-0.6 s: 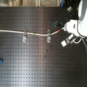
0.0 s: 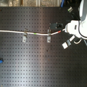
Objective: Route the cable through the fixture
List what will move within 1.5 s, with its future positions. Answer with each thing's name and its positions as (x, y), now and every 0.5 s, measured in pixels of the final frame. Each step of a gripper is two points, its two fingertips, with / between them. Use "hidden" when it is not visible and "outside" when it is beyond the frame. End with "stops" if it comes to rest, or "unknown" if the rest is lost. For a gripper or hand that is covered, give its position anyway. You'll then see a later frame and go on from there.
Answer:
white cable with colored tape marks: (44, 35) (45, 35) (46, 35) (47, 35)
robot's right gripper: (74, 34)/(75, 34) (77, 32)/(78, 32) (79, 30)/(79, 30) (80, 29)/(81, 29)

